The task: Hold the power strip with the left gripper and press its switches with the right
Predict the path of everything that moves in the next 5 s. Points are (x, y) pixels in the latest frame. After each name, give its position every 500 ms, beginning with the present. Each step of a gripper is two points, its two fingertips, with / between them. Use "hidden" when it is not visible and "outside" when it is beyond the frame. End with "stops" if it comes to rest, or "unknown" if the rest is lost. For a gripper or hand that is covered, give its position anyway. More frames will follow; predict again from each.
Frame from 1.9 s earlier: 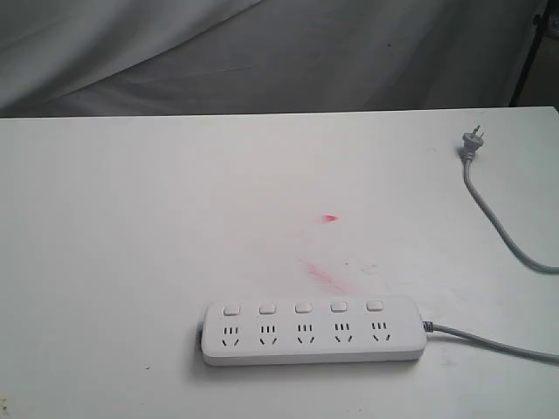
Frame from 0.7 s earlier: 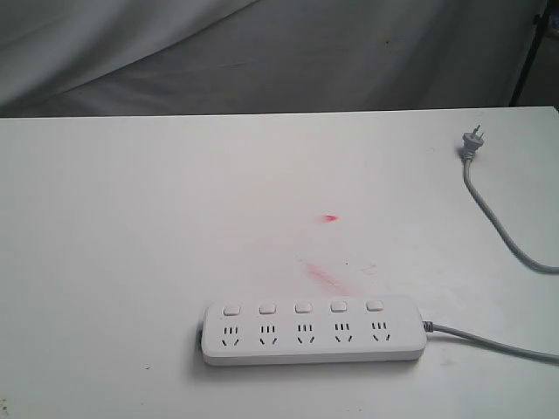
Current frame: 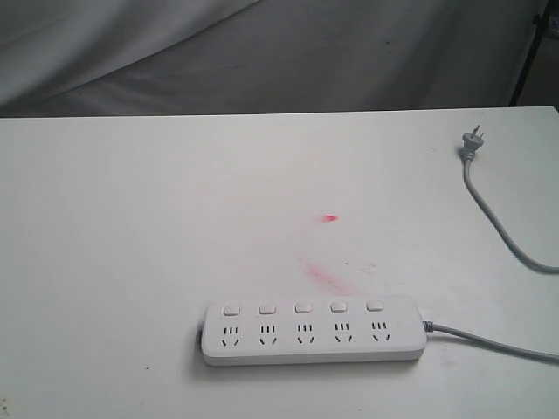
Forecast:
robot's left gripper: outside outside outside outside outside outside outside outside (7, 223)/(7, 223) (11, 213)/(11, 213) (12, 211)/(12, 211)

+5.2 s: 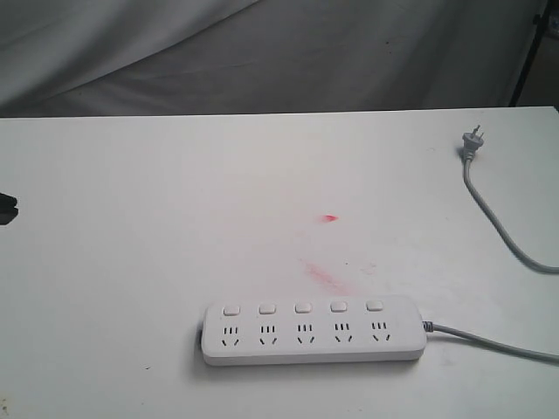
robot's left gripper: (16, 211)/(16, 211) (52, 259)/(52, 259) (59, 265)/(59, 265) (70, 251)/(65, 277) (85, 201)/(76, 289) (91, 212)/(81, 297) (143, 258)/(114, 347) (173, 273)/(155, 350) (211, 286)/(194, 361) (221, 289)/(213, 356) (233, 300)/(224, 370)

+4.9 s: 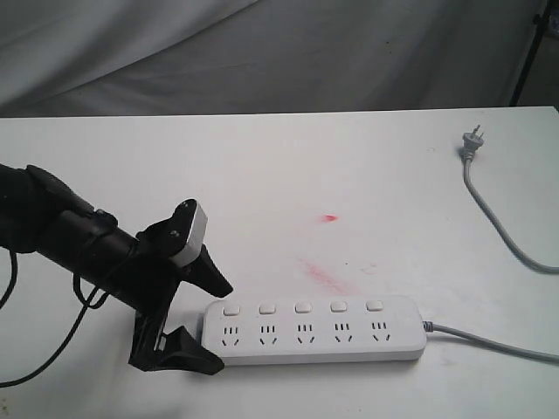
robot's left gripper: (234, 300)/(225, 370) (231, 308)/(223, 377) stops

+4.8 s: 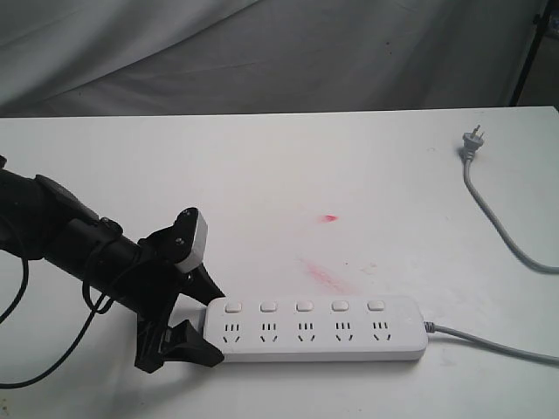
robot's right gripper: outside outside outside outside outside outside outside outside outside (278, 66)/(278, 66) (276, 194)/(276, 194)

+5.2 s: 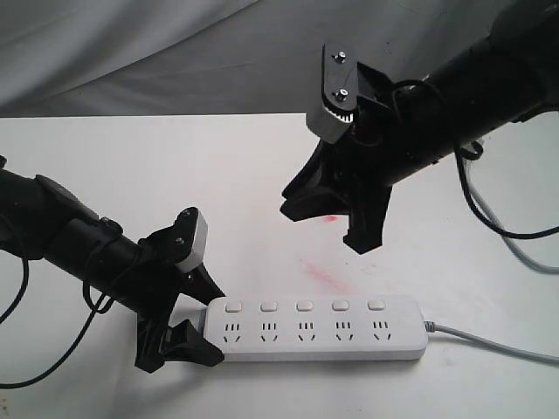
robot's right gripper: (277, 215)/(279, 199) (263, 251)/(281, 189) (255, 250)/(276, 184) (251, 265)/(269, 201) (228, 295)/(242, 227) (224, 293)/(239, 226) (213, 306)/(228, 237) (213, 302)/(230, 234) (220, 303)/(235, 235) (226, 309)/(238, 239) (217, 308)/(231, 239)

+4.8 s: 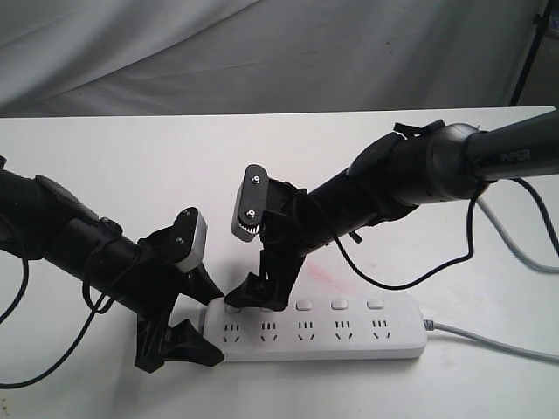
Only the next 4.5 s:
robot's right gripper: (224, 308)/(237, 239) (214, 287)/(228, 215) (221, 284)/(235, 212) (237, 285)/(249, 214) (246, 286)/(257, 216) (248, 288)/(258, 218) (253, 300)/(262, 231) (256, 305)/(265, 237) (257, 307)/(268, 241) (253, 285)/(266, 217)

